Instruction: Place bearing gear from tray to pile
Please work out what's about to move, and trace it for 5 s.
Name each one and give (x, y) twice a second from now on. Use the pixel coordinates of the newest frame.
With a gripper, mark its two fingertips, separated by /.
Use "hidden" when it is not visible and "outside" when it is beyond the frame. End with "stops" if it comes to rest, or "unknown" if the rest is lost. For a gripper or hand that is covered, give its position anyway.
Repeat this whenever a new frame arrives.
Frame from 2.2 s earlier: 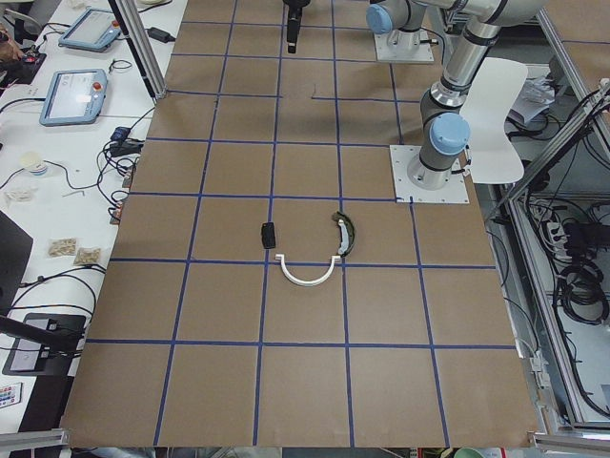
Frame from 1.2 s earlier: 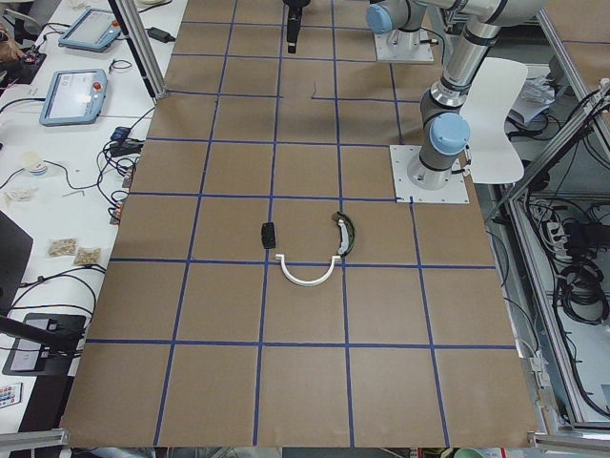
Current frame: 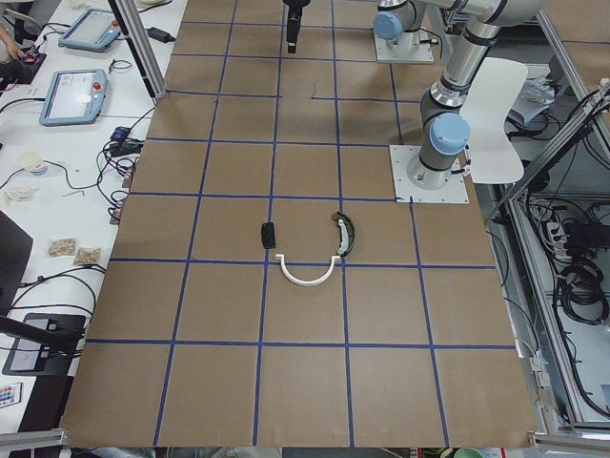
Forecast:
small black bearing gear: hidden hidden (274, 52) (285, 75) (291, 90) (292, 94) (292, 98) stops
robot's left gripper: (292, 54)/(295, 36) (292, 54)/(295, 36) (292, 54)/(295, 36) (292, 55)/(295, 37) (288, 62)/(292, 44) (292, 67)/(296, 49) (289, 78)/(293, 61) (289, 82)/(291, 66) (294, 86)/(295, 70) (292, 96)/(294, 80) (294, 106)/(296, 91)
robot's right gripper: outside (268, 11)/(266, 8) (273, 48)/(272, 45) (288, 81)/(287, 78) (294, 95)/(293, 91) (290, 96)/(288, 88) (274, 74)/(274, 60) (262, 30)/(268, 18) outside outside outside

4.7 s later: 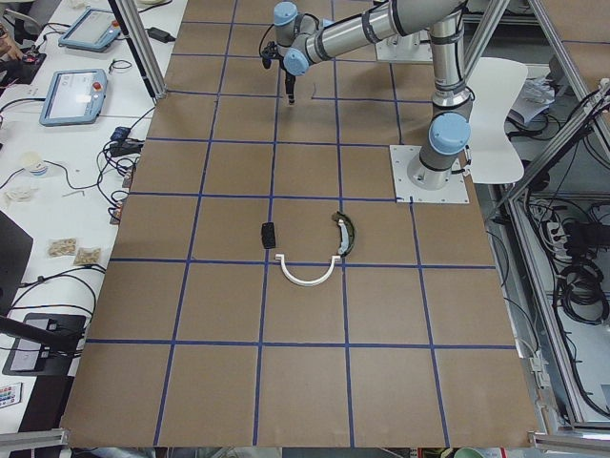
small black bearing gear: (292, 100) (292, 100) (292, 101) (292, 102) (292, 103) (291, 101) (286, 113) (280, 130) (283, 164) (286, 200) (290, 227)
robot's left gripper: (292, 99)/(294, 84) (295, 107)/(296, 93) (295, 107)/(296, 97) (293, 106)/(294, 96) (293, 107)/(294, 98) (292, 104)/(293, 100) (284, 99)/(286, 95) (281, 127)/(284, 123) (285, 177)/(289, 172) (287, 204)/(290, 198) (289, 215)/(295, 203)
robot's right gripper: outside outside outside outside outside outside outside outside outside outside (270, 38)/(273, 35)

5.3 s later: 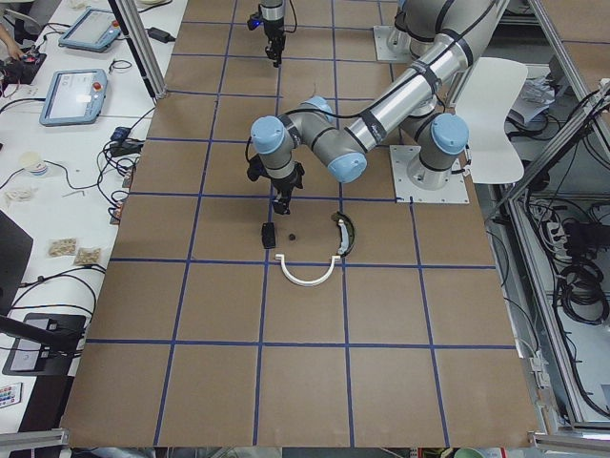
small black bearing gear: (276, 64) hidden hidden hidden hidden (295, 106) stops
robot's left gripper: (289, 212)/(299, 190) (293, 199)/(300, 174) (288, 178)/(294, 154) (286, 150)/(290, 129) (285, 110)/(286, 92) (293, 99)/(293, 83) (299, 102)/(297, 88) (299, 106)/(297, 92) (297, 113)/(299, 98) (295, 113)/(297, 100) (296, 112)/(297, 105)
robot's right gripper: (279, 68)/(281, 65) (295, 101)/(297, 97) (294, 102)/(300, 94) (277, 59)/(284, 49) (284, 10)/(289, 1) outside outside stops

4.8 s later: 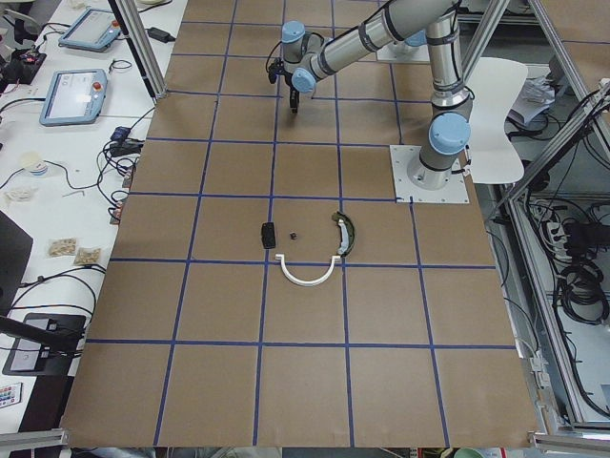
small black bearing gear: (294, 236) (294, 236) (294, 236) (294, 236) (294, 236) (294, 236) (294, 237) (297, 241) (299, 246) (301, 251) (302, 253)
small black bearing gear: (295, 109) (293, 105) (290, 120) (286, 147) (286, 179) (283, 204) (285, 221) (288, 228) (286, 225) stops
robot's left gripper: (295, 113)/(297, 103) (295, 110)/(296, 105) (291, 108)/(292, 104) (283, 134)/(287, 130) (287, 183)/(292, 179) (281, 208)/(287, 204) (288, 226)/(293, 222) (288, 231)/(298, 221) (285, 218)/(296, 207) (266, 155)/(276, 144) (268, 94)/(275, 79)

